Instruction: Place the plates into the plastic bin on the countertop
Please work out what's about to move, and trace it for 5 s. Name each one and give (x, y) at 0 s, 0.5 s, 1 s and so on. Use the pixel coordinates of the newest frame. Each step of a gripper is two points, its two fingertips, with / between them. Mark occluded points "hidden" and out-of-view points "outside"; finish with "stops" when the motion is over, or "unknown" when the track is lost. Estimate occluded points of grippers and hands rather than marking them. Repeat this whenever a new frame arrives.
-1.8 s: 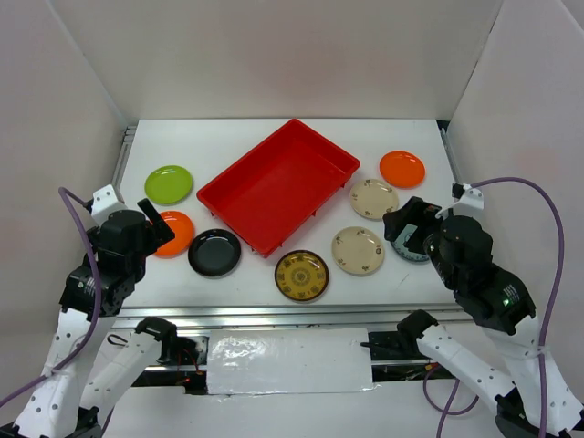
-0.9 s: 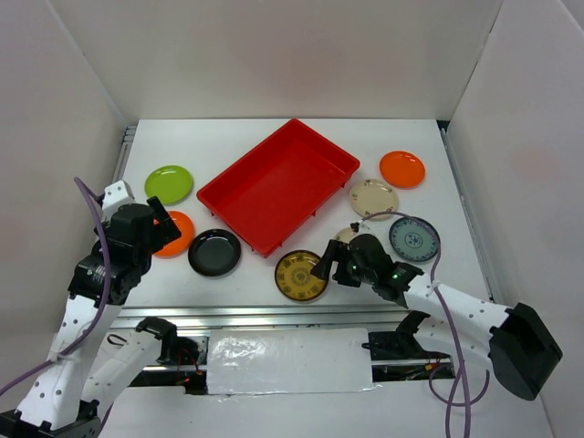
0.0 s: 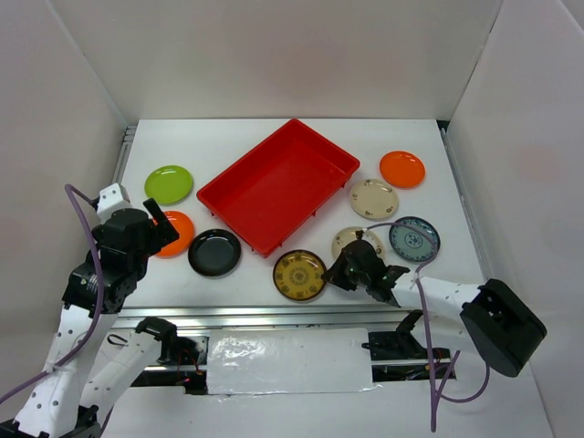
yellow patterned plate: (299, 275) (301, 260) (287, 198) (279, 178) (279, 183) stops
green plate: (169, 184) (169, 184) (169, 184) (169, 184) (169, 184) (169, 184) (166, 163) (190, 117) (250, 140) (280, 171) (279, 178)
robot's left gripper: (137, 239)/(169, 222) (130, 242)/(161, 223) (125, 243)/(156, 222) (130, 197)/(155, 174) (136, 191)/(155, 170) (144, 203)/(156, 188) (151, 195)/(152, 193) (165, 117)/(166, 116) (260, 155)/(262, 154) (258, 170)/(260, 170) (247, 159)/(272, 149)
robot's right gripper: (324, 276)/(325, 277) (330, 266)/(330, 266) (308, 177)/(308, 177) (297, 178)/(301, 180) (292, 166)/(318, 175) (284, 206)/(299, 202) (300, 209)/(312, 199) (318, 202)/(334, 204) (330, 201)/(346, 205) (330, 207)/(345, 212) (300, 228)/(318, 231)

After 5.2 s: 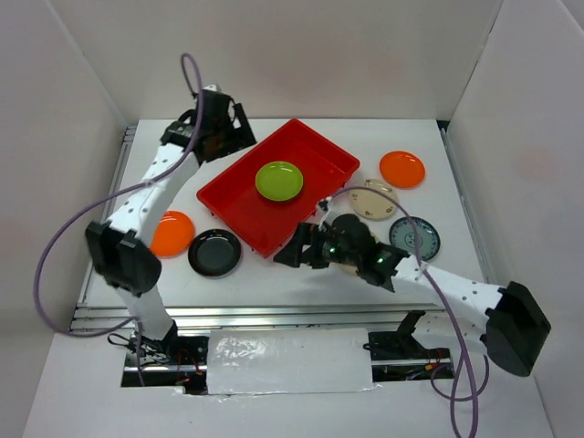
black plate: (214, 253) (214, 253) (214, 253) (215, 251) (221, 269) (233, 247) (271, 159) (277, 174) stops
orange plate: (168, 234) (168, 234) (168, 234) (168, 234) (168, 234) (168, 234) (168, 234) (168, 234) (168, 234) (168, 234) (164, 222)
robot's left gripper: (223, 153)/(251, 141) (148, 195)/(181, 180) (148, 213)/(181, 201) (152, 211)/(185, 199) (149, 212)/(182, 200) (131, 208)/(163, 189) (145, 232)/(162, 207) (140, 254)/(156, 227) (145, 276)/(160, 249) (156, 266)/(164, 239) (160, 250)/(160, 247)
robot's right gripper: (275, 257)/(295, 258) (233, 275)/(255, 284) (224, 259)/(235, 269) (230, 264)/(231, 265) (242, 280)/(242, 280) (254, 267)/(254, 267) (293, 157)/(293, 157) (290, 174)/(305, 180) (286, 160)/(313, 167) (277, 187)/(299, 184) (303, 197)/(322, 192)

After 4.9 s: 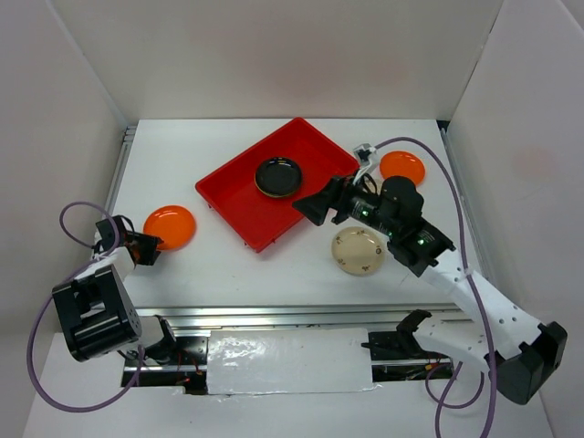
orange plate: (169, 227) (149, 206) (204, 176) (273, 161) (286, 171) stops
cream floral plate: (358, 250) (358, 250) (358, 250) (358, 250) (358, 250) (358, 250) (358, 250) (355, 250) (337, 215) (304, 170) (290, 172)
robot's left gripper: (158, 252)/(160, 241) (152, 249)/(152, 248) (181, 174)/(182, 173) (257, 166)/(257, 165) (263, 167)/(265, 166) (235, 163)/(261, 149) (183, 200)/(214, 186) (181, 213)/(212, 202) (170, 214)/(202, 203) (169, 220)/(202, 212) (172, 226)/(203, 219)
robot's right gripper: (294, 201)/(313, 195) (325, 195)/(344, 192) (365, 190)/(386, 204) (380, 201)/(399, 218) (382, 203)/(401, 219) (380, 212)/(400, 230) (367, 252)/(387, 272) (372, 264)/(372, 264) (379, 239)/(379, 239) (324, 169)/(324, 169) (304, 172)/(316, 178)

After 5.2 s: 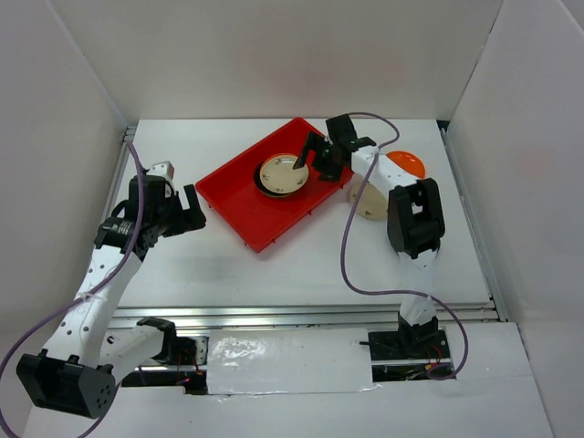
cream floral plate: (374, 199) (374, 199) (374, 199) (373, 199) (370, 198) (369, 194) (314, 153) (284, 156) (282, 169) (281, 173) (281, 173)
robot's left gripper: (173, 224)/(204, 217) (173, 224)/(204, 217) (174, 224)/(205, 218) (175, 224)/(205, 218) (175, 224)/(205, 218) (174, 224)/(205, 218) (154, 227)/(186, 216) (156, 228)/(188, 217) stops
robot's right gripper: (294, 168)/(317, 178) (367, 156)/(391, 173) (385, 191)/(404, 209) (385, 194)/(400, 207) (386, 209)/(388, 211) (399, 201)/(399, 201) (333, 158)/(333, 158) (304, 160)/(305, 160) (293, 162)/(312, 173) (385, 135)/(408, 155) (423, 234)/(436, 262)

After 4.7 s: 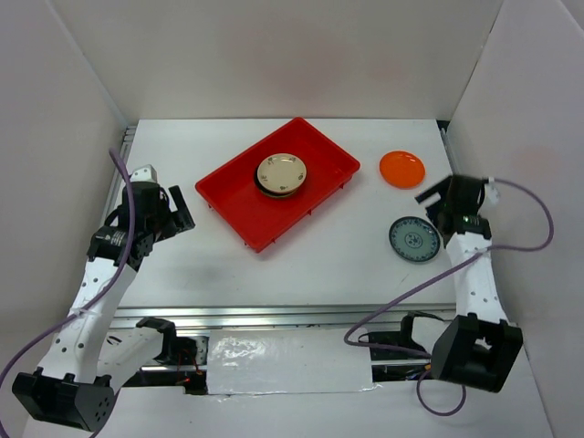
blue patterned plate: (414, 239) (414, 239) (414, 238) (404, 229) (352, 192) (298, 154) (284, 169) stops
orange plate: (402, 169) (402, 169) (402, 169) (402, 169) (402, 169) (402, 169) (402, 169) (402, 169) (402, 169) (398, 166) (390, 132)
robot's right gripper: (423, 199)/(441, 224) (413, 243)/(425, 271) (411, 249)/(417, 268) (413, 252)/(413, 252) (417, 229)/(417, 229) (319, 163)/(319, 163) (298, 162)/(317, 175) (381, 139)/(399, 161) (409, 179)/(422, 201) (412, 180)/(414, 185) (422, 173)/(422, 173)

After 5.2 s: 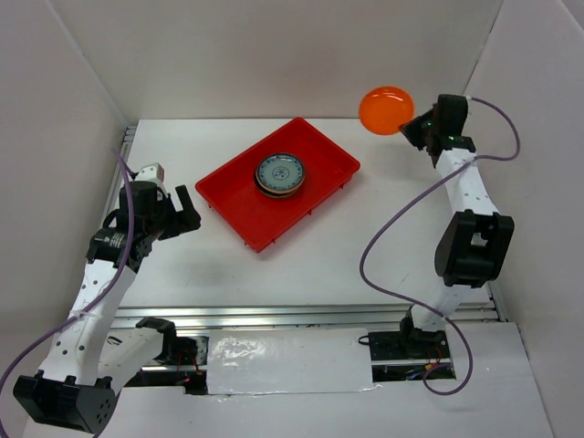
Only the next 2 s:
orange plate: (386, 110) (282, 161) (283, 169) stops
robot's left gripper: (167, 224)/(198, 216) (162, 224)/(193, 215) (162, 224)/(193, 215) (143, 219)/(176, 206) (110, 229)/(144, 210)
robot's right gripper: (401, 129)/(401, 129) (301, 169)/(301, 169) (293, 163)/(314, 175) (360, 156)/(393, 166) (400, 204)/(434, 215)

